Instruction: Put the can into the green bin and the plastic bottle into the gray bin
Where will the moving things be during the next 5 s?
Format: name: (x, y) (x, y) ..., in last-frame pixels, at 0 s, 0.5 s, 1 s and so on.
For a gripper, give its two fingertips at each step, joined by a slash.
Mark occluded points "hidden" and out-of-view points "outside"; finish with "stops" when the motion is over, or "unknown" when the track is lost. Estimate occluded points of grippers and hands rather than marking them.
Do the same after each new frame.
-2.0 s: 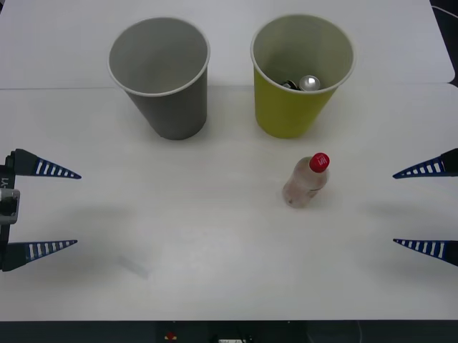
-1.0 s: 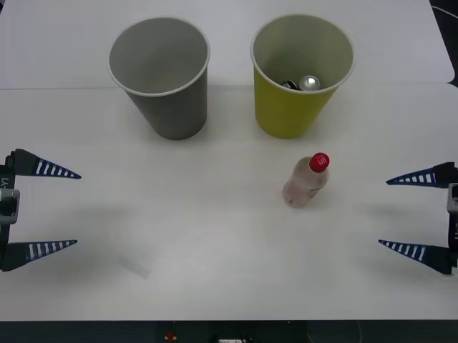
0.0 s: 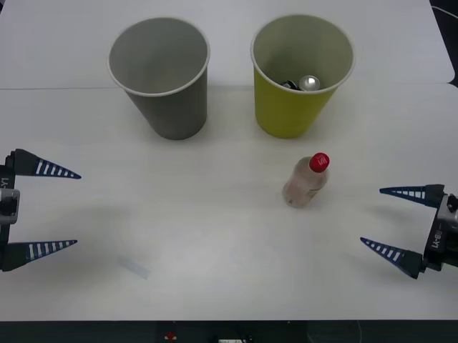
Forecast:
plastic bottle with red cap: (306, 182) (306, 182) (306, 182) (306, 182) (306, 182) (310, 180) (316, 177) (336, 181) (348, 184) (344, 166) (318, 124)
robot's right gripper: (364, 237)/(382, 193) (345, 228)/(365, 188) (319, 212)/(341, 175) (299, 201)/(322, 164) (283, 187)/(307, 153) (284, 169)/(291, 158) (297, 171)/(302, 163) (319, 180)/(324, 170) (331, 182)/(337, 171) (326, 175)/(333, 163) (293, 121)/(302, 108)

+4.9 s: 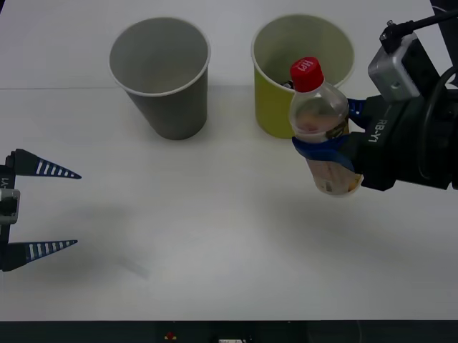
plastic bottle with red cap: (324, 131) (278, 79) (234, 22) (200, 0) (166, 0) (148, 1) (146, 26) (168, 77) (167, 78) stops
robot's right gripper: (298, 127)/(306, 114) (255, 74)/(264, 62) (205, 2)/outside outside outside outside (103, 3)/outside (99, 5)/outside outside (139, 15)/outside (190, 75)/(225, 22)

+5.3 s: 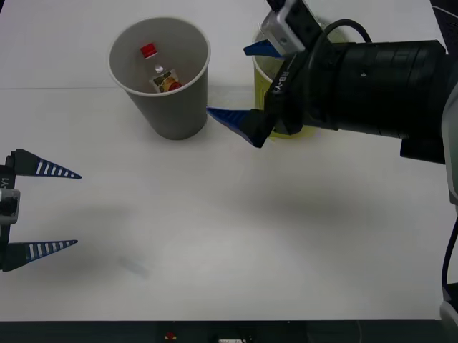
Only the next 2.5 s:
robot's right gripper: (213, 107)/(246, 52) (253, 152)/(283, 99) (296, 185)/(320, 132) (339, 211)/(355, 156) (368, 220)/(376, 162) (386, 227)/(389, 167)

